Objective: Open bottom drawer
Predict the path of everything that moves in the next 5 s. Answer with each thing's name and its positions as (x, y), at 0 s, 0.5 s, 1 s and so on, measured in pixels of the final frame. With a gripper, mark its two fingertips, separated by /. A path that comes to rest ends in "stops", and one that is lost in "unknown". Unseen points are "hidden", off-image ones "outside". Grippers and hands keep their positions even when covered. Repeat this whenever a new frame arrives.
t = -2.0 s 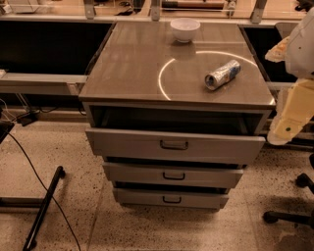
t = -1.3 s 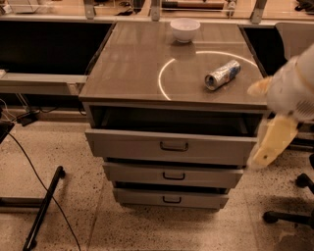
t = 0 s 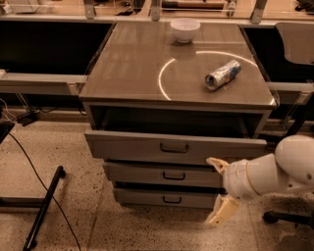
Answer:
white gripper with yellow fingers: (207, 160)/(207, 225) (201, 166)/(202, 230) (195, 168)/(195, 229) (191, 172)/(192, 229) (189, 176)/(195, 232) (188, 181)/(197, 234) (185, 189)/(194, 238) (185, 192)/(193, 239) (188, 194)/(196, 239) (193, 192)/(199, 235) (196, 189)/(200, 228)

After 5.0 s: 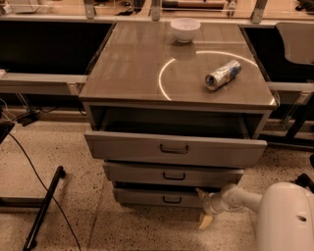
gray drawer with black handle: (170, 196) (170, 196) (170, 197) (170, 199) (169, 200) (169, 200) (169, 200) (169, 200) (169, 200) (169, 201) (169, 204)
white gripper with yellow fingers: (196, 189)/(200, 228) (198, 188)/(198, 223) (198, 192)/(197, 219) (198, 193)/(198, 219) (200, 189)/(201, 223) (197, 190)/(200, 229) (195, 192)/(199, 235) (194, 191)/(196, 229) (195, 196)/(196, 225) (199, 200)/(200, 226) (201, 207)/(204, 234)

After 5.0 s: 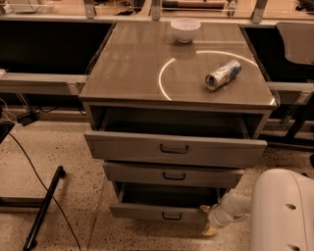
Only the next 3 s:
gray drawer with black handle: (169, 204) (169, 215) (169, 220) stops
white gripper with yellow fingers: (201, 207)/(204, 234) (203, 219)/(204, 240) (200, 213)/(203, 232) (195, 213)/(198, 221) (194, 215)/(196, 221) (197, 215)/(198, 221) (199, 216)/(200, 221)

